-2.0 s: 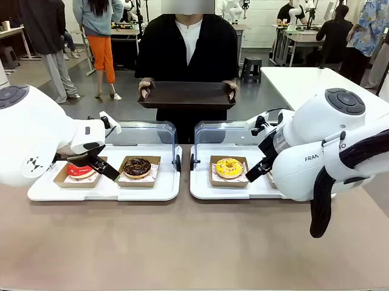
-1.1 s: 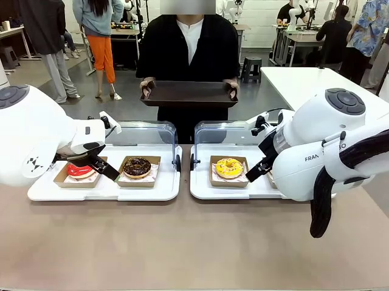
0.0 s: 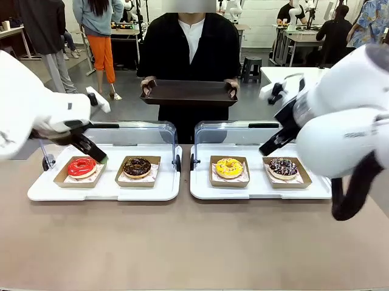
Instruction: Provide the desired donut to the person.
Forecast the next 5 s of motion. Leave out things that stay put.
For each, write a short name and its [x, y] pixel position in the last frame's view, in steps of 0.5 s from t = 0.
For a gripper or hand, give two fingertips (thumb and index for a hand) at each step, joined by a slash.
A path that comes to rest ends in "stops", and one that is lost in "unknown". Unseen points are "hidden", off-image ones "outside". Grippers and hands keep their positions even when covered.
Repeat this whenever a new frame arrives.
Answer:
dark serving tray with handles: [189, 93] [189, 93] [189, 93] [188, 93] [188, 93] [188, 94] [187, 93] [187, 93] [186, 93] [182, 93] [179, 94]
hand on the left: [151, 81]/[147, 94] [151, 81]/[148, 94] [151, 81]/[147, 94] [150, 81]/[146, 94] [150, 81]/[146, 94] [150, 82]/[146, 94] [149, 81]/[145, 93] [150, 82]/[145, 95] [148, 82]/[144, 95] [146, 82]/[141, 94] [143, 82]/[138, 94]
hand on the right: [230, 82]/[232, 96] [230, 82]/[233, 96] [230, 82]/[232, 96] [230, 83]/[231, 97] [229, 84]/[231, 97] [229, 84]/[231, 97] [229, 84]/[230, 96] [229, 84]/[230, 97] [229, 84]/[230, 97] [251, 79]/[259, 91] [273, 77]/[280, 87]
robot's left gripper: [107, 163]/[87, 148] [68, 128]/[46, 110] [60, 123]/[36, 104] [55, 117]/[35, 101] [26, 102]/[32, 94] outside/[11, 88] outside/[10, 92] outside outside stops
robot's right gripper: [283, 140]/[261, 154] [327, 110]/[300, 129] [338, 110]/[310, 131] [342, 108]/[318, 124] [364, 91]/[366, 97] [375, 99]/[386, 108] outside outside stops

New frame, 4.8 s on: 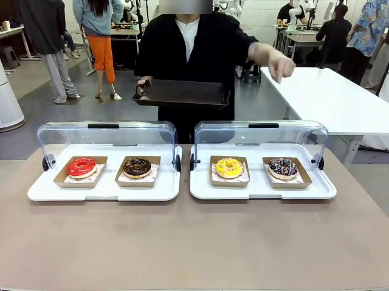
dark serving tray with handles: [181, 94] [177, 94] [173, 93] [173, 94] [174, 95] [179, 95] [181, 94] [182, 93] stops
hand on the left: [145, 82]/[140, 94] [139, 82]/[136, 94] [134, 81]/[131, 95] [134, 82]/[131, 95] [136, 83]/[132, 96] [141, 82]/[137, 95] [143, 81]/[140, 94] [144, 81]/[141, 94] stops
hand on the right: [273, 74]/[280, 82] [272, 82]/[280, 95] [272, 91]/[281, 107] [269, 91]/[277, 107] [268, 90]/[275, 107] [271, 90]/[277, 107] [272, 91]/[279, 108] [273, 92]/[281, 110] [274, 93]/[282, 111] [275, 93]/[283, 112] [274, 95]/[283, 115]
robot's right gripper: outside outside outside outside outside [388, 125]/outside [326, 149]/[341, 164] [309, 160]/[321, 182] [311, 164]/[322, 186] [309, 162]/[321, 184] [309, 162]/[320, 184]

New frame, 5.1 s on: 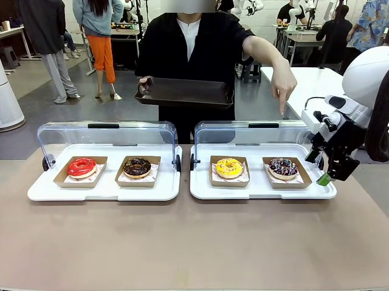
robot's right gripper: [309, 162]/[320, 184] [308, 164]/[321, 186] [305, 167]/[318, 188] [303, 168]/[314, 189] [303, 169]/[312, 187] [305, 170]/[313, 188] [300, 173]/[308, 191] [300, 175]/[307, 191] [301, 183]/[304, 190] [302, 186]/[302, 187] [302, 186]/[302, 187]

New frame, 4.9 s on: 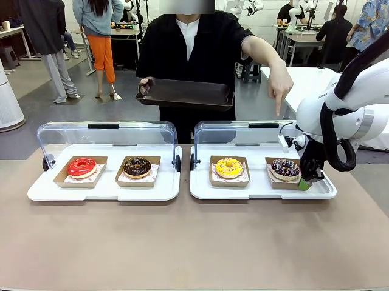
sprinkled chocolate donut in paper box: [288, 173] [282, 171] [289, 156] [302, 143] [298, 120] [293, 111] [293, 110] [294, 110] [294, 110] [294, 110] [284, 106]
dark serving tray with handles: [185, 94] [185, 94] [183, 95] [185, 95] [188, 96] [193, 94] [188, 99] [186, 110] [187, 114] stops
hand on the left: [148, 81]/[144, 93] [148, 81]/[144, 93] [147, 81]/[142, 93] [147, 81]/[143, 94] [151, 82]/[146, 95] [153, 82]/[150, 94] [145, 87]/[138, 100] [132, 96]/[129, 109] [131, 100]/[129, 113] stops
hand on the right: [271, 96]/[278, 116] [272, 95]/[279, 115] [264, 84]/[269, 93] [238, 85]/[240, 102] [231, 92]/[234, 102] [236, 92]/[238, 100] [236, 92]/[241, 104] [237, 97]/[243, 113] [239, 98]/[245, 116] stops
robot's right gripper: [302, 186]/[302, 187] [299, 179]/[299, 180] [312, 161]/[312, 161] [332, 147]/[332, 147] [328, 123]/[328, 123] [317, 111]/[317, 111] stops

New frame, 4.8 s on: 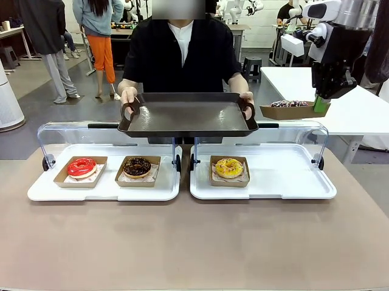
sprinkled chocolate donut in paper box: [294, 110] [270, 100] [246, 91] [227, 85] [224, 90] [223, 94] [224, 98] [222, 100] [219, 100] [220, 102] [220, 105]
robot's right gripper: [317, 110]/[318, 111] [315, 89]/[315, 89] [272, 70]/[272, 70] [238, 84]/[239, 85] [237, 89]/[237, 89] [237, 89]/[237, 89] [236, 92]/[236, 92] [234, 100]/[234, 100] [232, 100]/[232, 100] [232, 101]/[233, 103] [232, 95]/[234, 104]

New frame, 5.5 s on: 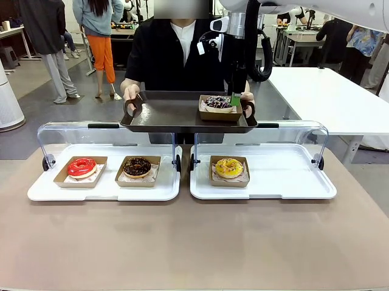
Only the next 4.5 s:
sprinkled chocolate donut in paper box: [220, 108] [218, 107] [218, 105] [219, 100] [219, 96] stops
dark serving tray with handles: [189, 112] [187, 112] [188, 109] [189, 105] [191, 100] [196, 95] [199, 101] [197, 98] stops
hand on the left: [133, 98]/[132, 110] [131, 98]/[130, 111] [131, 96]/[131, 109] [133, 92]/[132, 105] [135, 88]/[134, 101] [145, 84]/[144, 95] [155, 92]/[153, 104] [154, 89]/[151, 99] stops
hand on the right: [241, 98]/[248, 115] [240, 98]/[246, 115] [238, 95]/[245, 112] [237, 90]/[245, 107] [235, 85]/[246, 102] [240, 84]/[245, 98] [239, 87]/[243, 102] stops
robot's right gripper: [232, 96]/[235, 105] [232, 94]/[235, 104] [244, 85]/[250, 96] [287, 78]/[293, 91] [299, 89]/[306, 104] [299, 89]/[305, 104] [299, 89]/[305, 104] [299, 89]/[305, 104] [305, 90]/[315, 104] [344, 72]/[364, 82]

